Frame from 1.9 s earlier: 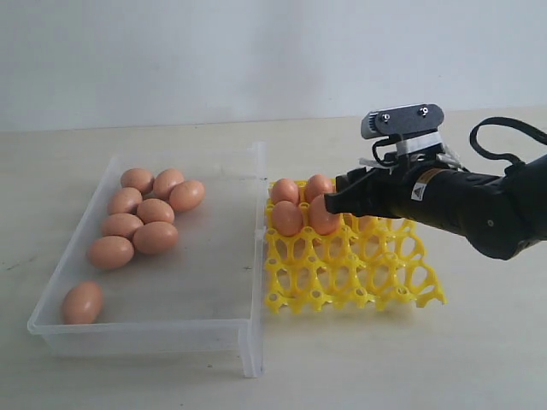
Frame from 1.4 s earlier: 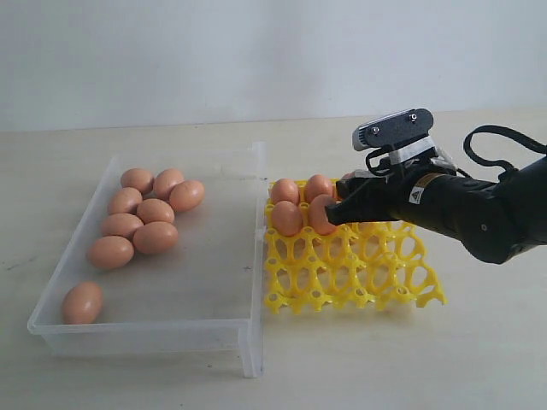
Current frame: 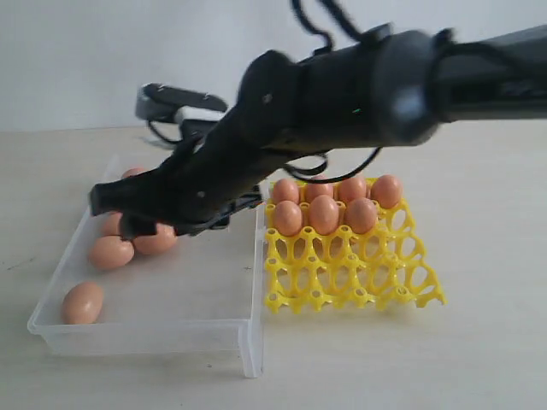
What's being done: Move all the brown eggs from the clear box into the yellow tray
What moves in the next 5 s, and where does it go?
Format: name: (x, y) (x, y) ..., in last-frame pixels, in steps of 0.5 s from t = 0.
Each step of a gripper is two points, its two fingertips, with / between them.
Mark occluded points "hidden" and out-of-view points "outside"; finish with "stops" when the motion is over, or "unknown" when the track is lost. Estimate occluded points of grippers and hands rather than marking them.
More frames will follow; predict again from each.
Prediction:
brown egg: (82, 303) (85, 304) (88, 304) (117, 288) (253, 207) (354, 164) (402, 179) (397, 191) (395, 205) (396, 214) (396, 214)
robot's right gripper: (125, 230)/(178, 226) (47, 291)/(107, 290) (53, 300)/(111, 298) (71, 299)/(115, 293) (187, 175)/(225, 164) (355, 178)/(391, 167) (384, 190)/(419, 181) (379, 200)/(413, 191) (374, 212)/(414, 200) (374, 177)/(420, 169) (167, 213)/(216, 199)

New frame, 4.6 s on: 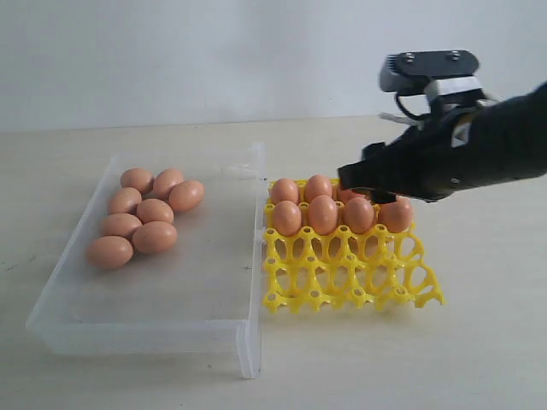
brown egg: (156, 237) (156, 237) (156, 237) (156, 237) (157, 231) (161, 208) hidden hidden hidden hidden (289, 243)
robot's right gripper: (353, 182)/(398, 174) (139, 218)/(191, 211) (138, 232)/(171, 206) (152, 253)/(155, 216) (150, 257)/(154, 225) (151, 203)/(173, 174) (222, 215)/(255, 192) (264, 221)/(296, 203) (263, 229)/(295, 212) (261, 231)/(296, 213) (257, 195)/(295, 177)

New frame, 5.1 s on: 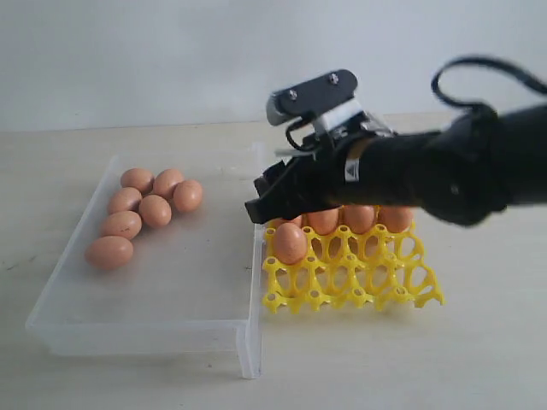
brown egg: (110, 252) hidden hidden hidden hidden (234, 160) (340, 200) (331, 218) (327, 229) (326, 236) (327, 241)
brown egg: (155, 211) (156, 211) (157, 212) (157, 212) (150, 214) (146, 216) stops
brown egg: (121, 227) hidden hidden hidden (120, 232) (112, 240) stops
robot's right gripper: (259, 194)/(296, 173) (99, 272)/(107, 229) (84, 266)/(96, 227) (100, 277)/(109, 243) (94, 211)/(115, 180) (217, 181)/(248, 150) (317, 212)/(350, 193) (309, 235)/(341, 217) (307, 242)/(338, 224) (306, 243)/(339, 223) (314, 218)/(353, 194)

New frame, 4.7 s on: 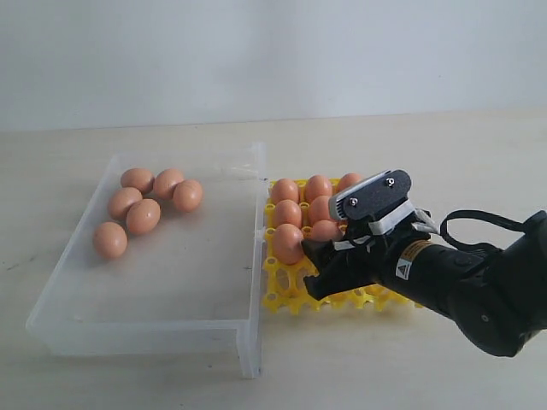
brown egg: (143, 217) (143, 217) (143, 217) (141, 218) (139, 221) (138, 227) (146, 224) stops
robot's right gripper: (304, 247)/(347, 222) (323, 186)/(349, 169) (119, 161)/(166, 163) (135, 202)/(174, 213) (126, 201)/(162, 214) (130, 206)/(154, 209) (124, 201)/(158, 189) (138, 215)/(174, 198) (120, 220)/(159, 203) (141, 210)/(150, 205) (140, 215)/(158, 205)

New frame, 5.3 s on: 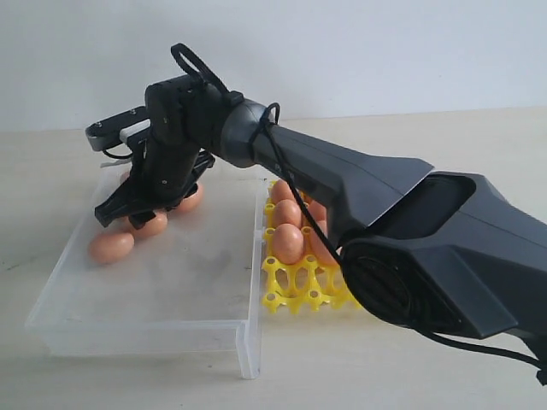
brown egg: (149, 222) (149, 222) hidden hidden (132, 134) hidden (224, 154) (305, 182) (362, 209) (364, 219) (368, 220)
robot's right gripper: (136, 223)/(167, 205) (132, 233)/(161, 207) (136, 239)/(157, 214) (132, 212)/(155, 188) (125, 169)/(153, 147) (92, 120)/(120, 94) (158, 153)/(189, 123) (289, 228)/(325, 202) (355, 221)/(393, 208) (339, 237)/(374, 226) (346, 235)/(381, 223)

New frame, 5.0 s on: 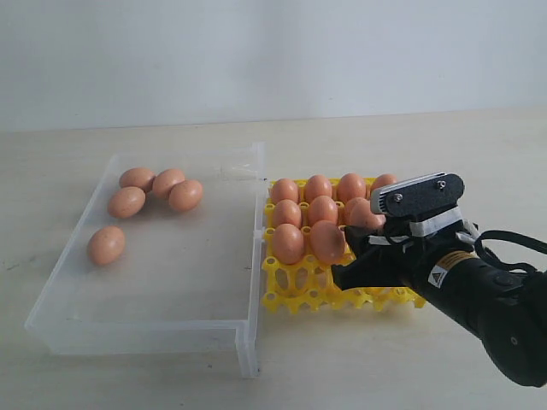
brown egg: (368, 220) (363, 236) (365, 240) (365, 240) (365, 240) hidden hidden hidden (365, 240) stops
brown egg: (106, 245) (106, 245) (106, 245) (106, 245) (106, 245) (106, 245) (106, 245) (160, 203) (213, 160) (314, 172) (401, 202)
robot's right gripper: (346, 235)/(381, 223) (342, 237)/(386, 222) (297, 192)/(341, 179) (84, 215)/(131, 223) (86, 231)/(131, 245) (89, 227)/(131, 240) (93, 232)/(129, 242) (113, 200)/(150, 196) (176, 169)/(212, 161) (350, 174)/(386, 164) (383, 206)/(418, 198)

